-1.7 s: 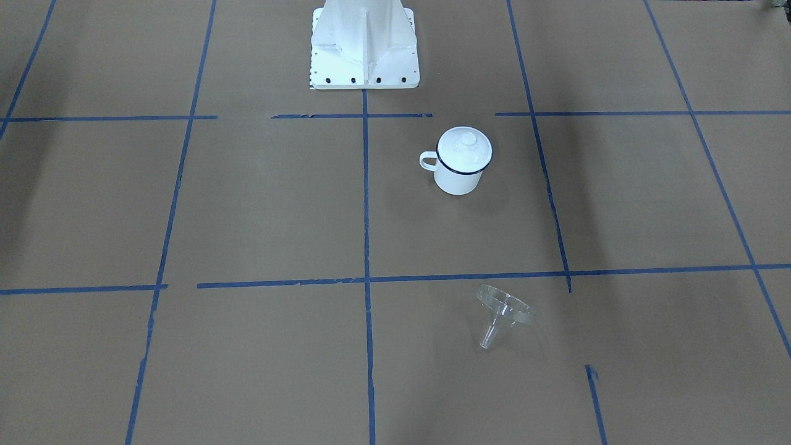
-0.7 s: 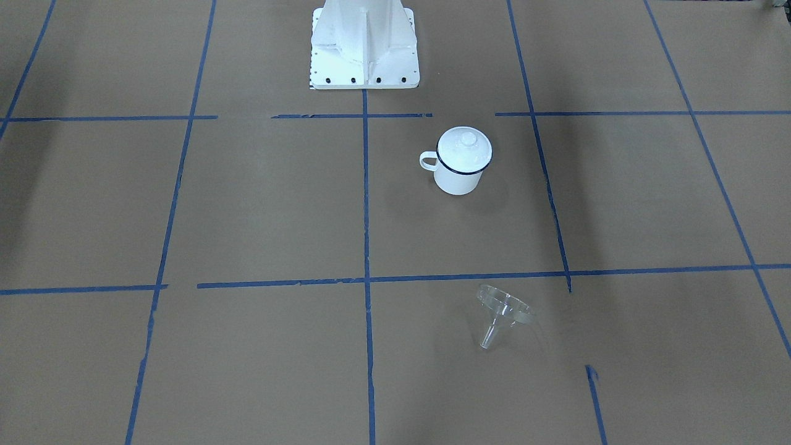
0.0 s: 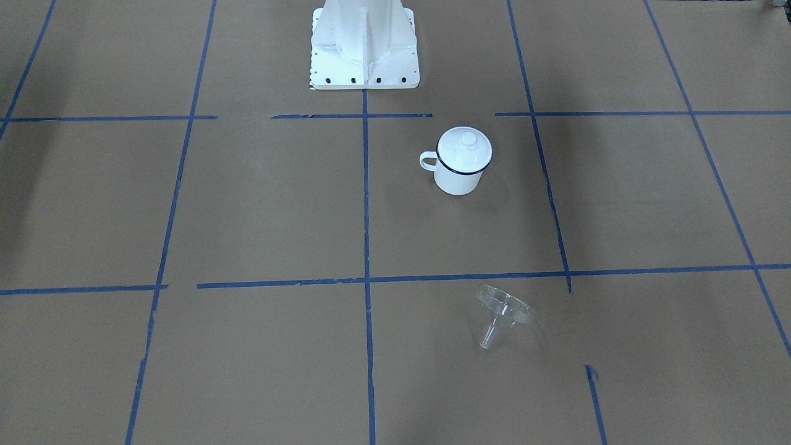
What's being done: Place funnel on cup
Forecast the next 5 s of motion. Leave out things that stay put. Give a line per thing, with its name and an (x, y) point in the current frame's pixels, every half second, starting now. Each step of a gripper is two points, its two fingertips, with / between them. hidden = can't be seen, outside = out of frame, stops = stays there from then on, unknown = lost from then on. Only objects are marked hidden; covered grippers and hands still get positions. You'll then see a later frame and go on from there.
white round lid: (465, 148) (465, 148) (465, 148) (465, 148) (465, 148) (465, 148) (467, 148) (474, 147) (483, 147) (512, 158) (536, 168)
robot's left gripper: outside (783, 140)/(742, 146) (615, 131)/(577, 140) (516, 133)/(478, 145) (493, 137)/(459, 149) (482, 136)/(456, 146) (482, 138)/(456, 147) (474, 140)/(460, 146) (495, 132)/(480, 138) (547, 128)/(532, 133) (546, 160)/(533, 165)

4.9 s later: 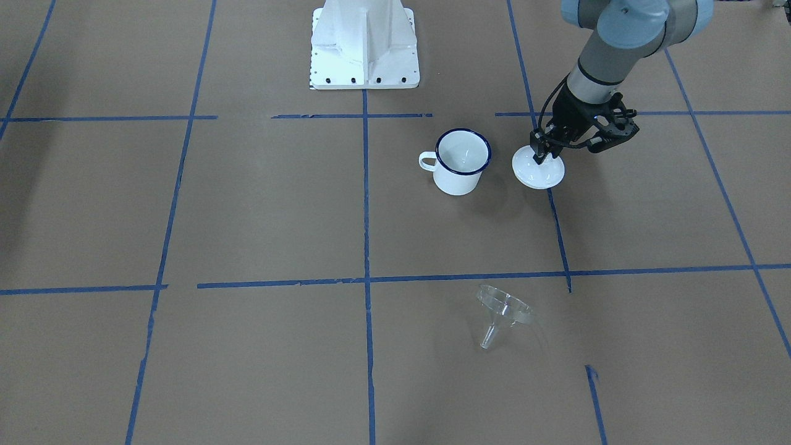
white round lid: (538, 167) (527, 172) (520, 176) stops
clear plastic funnel: (503, 313) (503, 313) (503, 313) (503, 313) (503, 313) (503, 313) (503, 313) (503, 313) (514, 299) (516, 267) (497, 190)
robot's left gripper: (549, 157)/(536, 162) (533, 166)/(520, 172) (536, 166)/(512, 175) (554, 203)/(527, 220) (533, 273)/(528, 294) (526, 291)/(524, 310) (518, 302)/(516, 319) (512, 313)/(511, 323) (513, 317)/(513, 318) (522, 279)/(521, 280) (499, 201)/(499, 202)

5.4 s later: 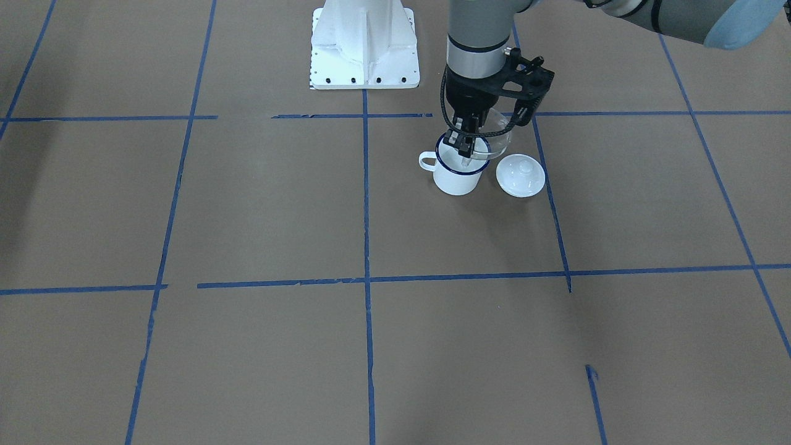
clear plastic funnel: (483, 136) (475, 136) (469, 137) (467, 142) stops
robot's left gripper: (467, 156)/(467, 158) (457, 144)/(456, 145) (457, 149)/(456, 151) (455, 156)/(454, 158) (454, 161)/(452, 162) (452, 163)/(451, 164) (451, 163)/(450, 164) (452, 163)/(449, 166) (460, 151)/(439, 172) (503, 151)/(461, 173) (647, 182)/(594, 193)

